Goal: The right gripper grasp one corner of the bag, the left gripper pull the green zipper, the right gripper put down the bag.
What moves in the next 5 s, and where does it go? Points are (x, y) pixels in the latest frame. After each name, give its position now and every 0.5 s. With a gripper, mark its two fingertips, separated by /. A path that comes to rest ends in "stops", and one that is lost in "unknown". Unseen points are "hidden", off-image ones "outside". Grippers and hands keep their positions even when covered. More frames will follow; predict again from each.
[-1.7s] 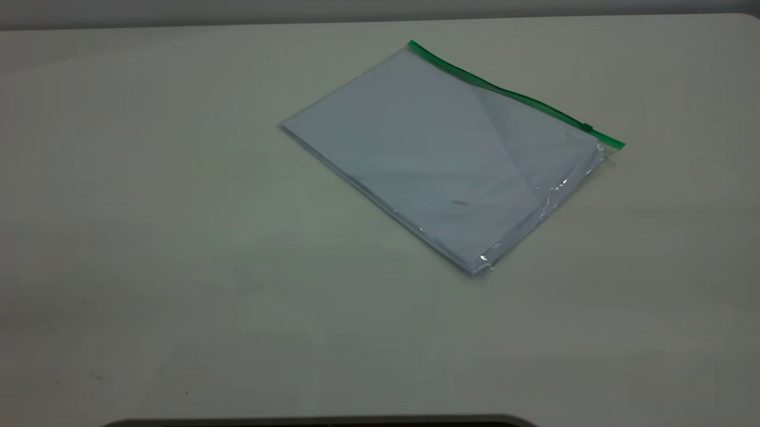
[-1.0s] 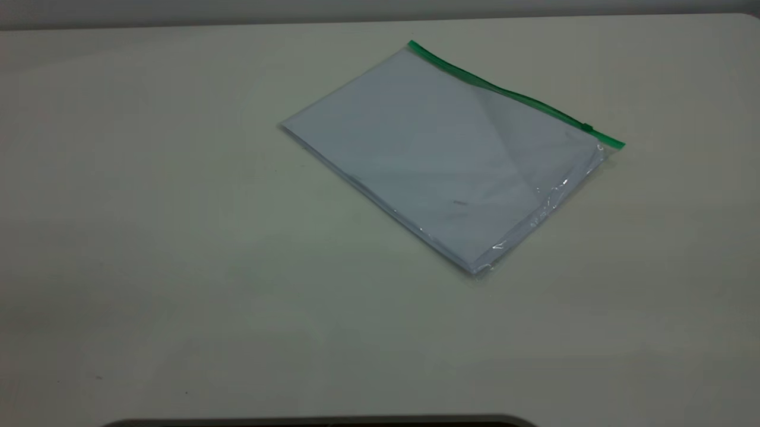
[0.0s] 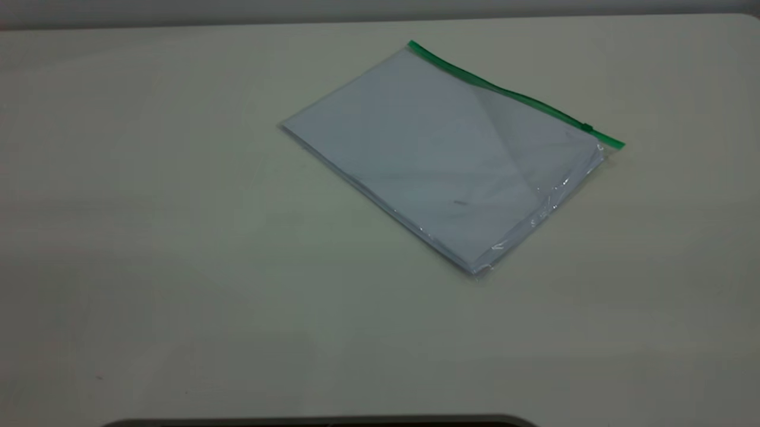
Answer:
clear plastic bag with green zipper: (448, 152) (448, 152) (448, 152) (448, 152) (448, 152) (448, 152) (448, 152) (393, 153) (328, 155) (263, 155) (249, 154)
robot's left gripper: outside outside outside outside outside/(186, 7) outside/(192, 4) outside outside outside outside outside
robot's right gripper: outside outside outside (630, 112)/(678, 117) (593, 95)/(625, 111) (605, 144)/(631, 156) (575, 145)/(596, 159) (535, 127)/(536, 128) (442, 133)/(442, 133) (341, 59)/(342, 59) (309, 64)/(310, 63)

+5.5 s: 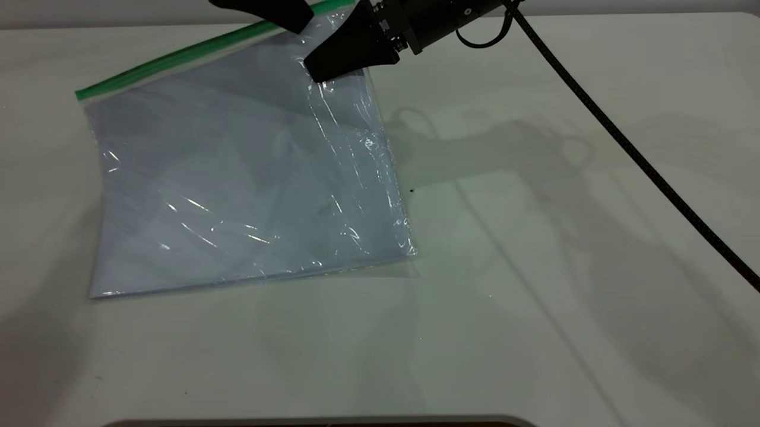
clear plastic bag with green zipper: (242, 159) (242, 159) (242, 159) (249, 156) (283, 141) (329, 131) (373, 125) (392, 128) (403, 188) stops
robot's left gripper: (297, 2)/(310, 25) (307, 6)/(320, 28) (314, 14)/(320, 24) (315, 21)/(316, 23) (282, 17)/(283, 19) (236, 53)/(237, 55) (199, 87)/(200, 89) (189, 94)/(190, 99) (170, 67)/(188, 83) outside outside
robot's right gripper: (310, 68)/(310, 68) (310, 68)/(310, 68) (310, 68)/(310, 68) (312, 67)/(313, 67) (355, 31)/(356, 32) (426, 10)/(426, 10) (459, 7)/(459, 8) (471, 22)/(473, 24) (500, 30)/(518, 38) outside outside

